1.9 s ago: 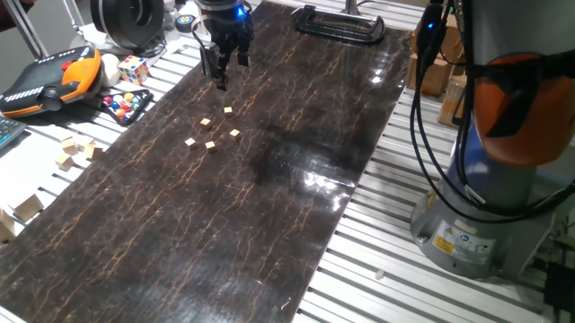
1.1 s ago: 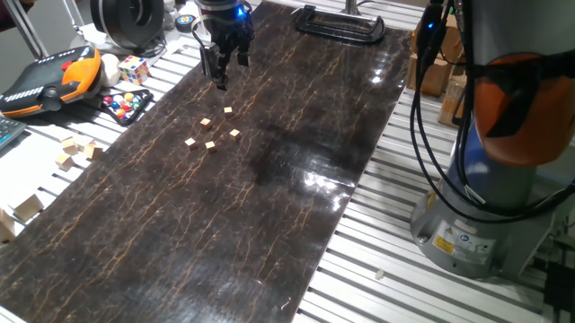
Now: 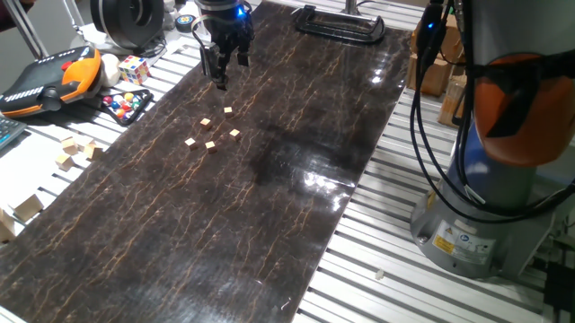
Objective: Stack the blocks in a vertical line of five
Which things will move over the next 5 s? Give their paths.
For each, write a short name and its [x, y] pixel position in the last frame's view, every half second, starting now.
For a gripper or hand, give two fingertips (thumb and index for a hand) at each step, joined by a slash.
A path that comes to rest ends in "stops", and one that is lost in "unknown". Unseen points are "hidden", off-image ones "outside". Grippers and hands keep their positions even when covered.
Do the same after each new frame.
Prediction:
human hand: outside outside outside outside [40, 3]/[47, 1] [40, 5]/[47, 3] [40, 9]/[48, 5] [40, 13]/[48, 8] [41, 18]/[50, 12] stops
gripper: [223, 87]/[245, 64] [228, 86]/[242, 71] [233, 81]/[235, 80] [228, 85]/[228, 85] [223, 94]/[223, 94] [215, 101]/[215, 101] [211, 108]/[211, 108] [209, 113]/[209, 113] [206, 124]/[206, 124] [204, 127]/[204, 127] [203, 130]/[203, 130]

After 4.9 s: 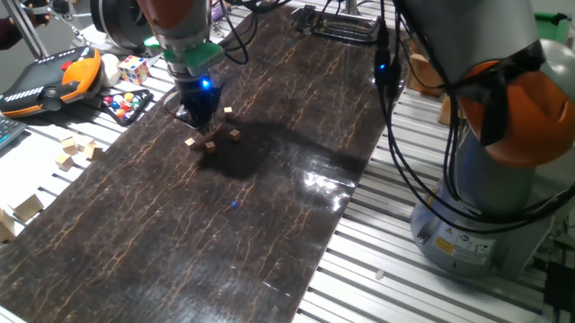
human hand: [41, 19]/[50, 15] [44, 14]/[54, 10] [47, 11]/[57, 5] [43, 11]/[52, 6] stops
gripper: [203, 130]/[203, 130] [203, 130]/[203, 130] [203, 130]/[203, 130] [198, 132]/[198, 132] [187, 137]/[192, 133] [181, 142]/[194, 133] [182, 144]/[194, 135] [184, 146]/[196, 138] [185, 147]/[195, 140] [186, 146]/[194, 141] [187, 142]/[193, 138]

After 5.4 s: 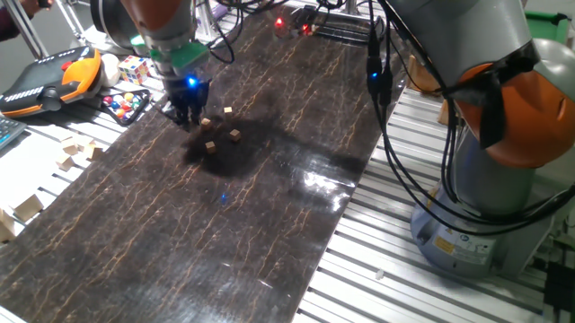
small wooden cube: [191, 124] [191, 119] [195, 117] [199, 116] [201, 116] stops
gripper: [188, 128]/[194, 124] [189, 122]/[194, 117] [192, 120]/[197, 115] [197, 118]/[202, 114] [199, 117]/[204, 113] stops

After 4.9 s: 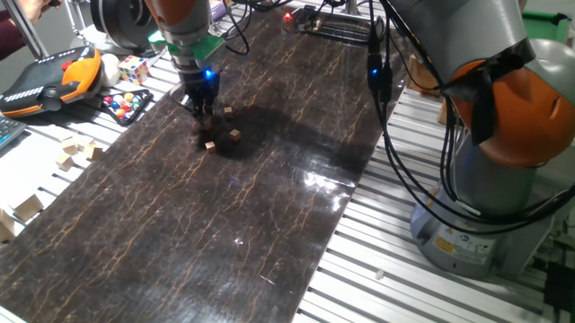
small wooden cube: [210, 147] [210, 147] [210, 147] [210, 147] [210, 147] [210, 147] [210, 147] [210, 147] [210, 146] [208, 135] [204, 119]
human hand: [40, 4]/[49, 1] [40, 4]/[49, 1] [42, 4]/[51, 1] [45, 4]/[54, 1] [49, 8]/[57, 4] [52, 13]/[61, 9] [53, 15]/[62, 12] [54, 18]/[64, 14] [54, 16]/[64, 13] [50, 11]/[58, 7] [45, 5]/[53, 2]
gripper: [201, 120]/[207, 114] [201, 120]/[208, 112] [201, 113]/[209, 106] [200, 118]/[210, 111] [198, 129]/[209, 122] [201, 140]/[214, 133] [201, 145]/[216, 139] [203, 149]/[217, 144] [207, 148]/[214, 146] [204, 137]/[211, 134] [200, 121]/[207, 117]

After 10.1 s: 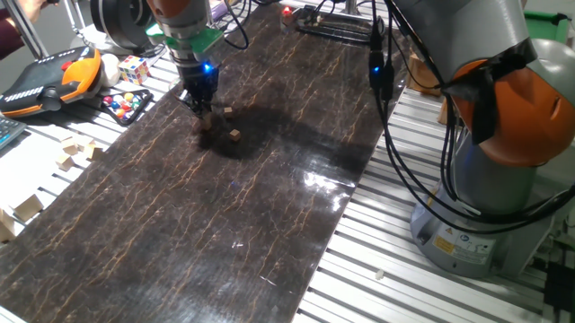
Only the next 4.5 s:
human hand: [40, 3]/[48, 0] [40, 3]/[48, 0] [45, 4]/[54, 1] [50, 5]/[61, 1] [59, 8]/[70, 3] [63, 12]/[75, 6] [64, 13]/[75, 7] [65, 15]/[75, 8] [65, 15]/[75, 8] [61, 11]/[72, 4]
gripper: [201, 115]/[206, 110] [200, 115]/[207, 108] [202, 113]/[211, 105] [214, 118]/[221, 111] [223, 127]/[230, 120] [227, 134]/[236, 125] [228, 136]/[237, 128] [228, 137]/[236, 130] stops

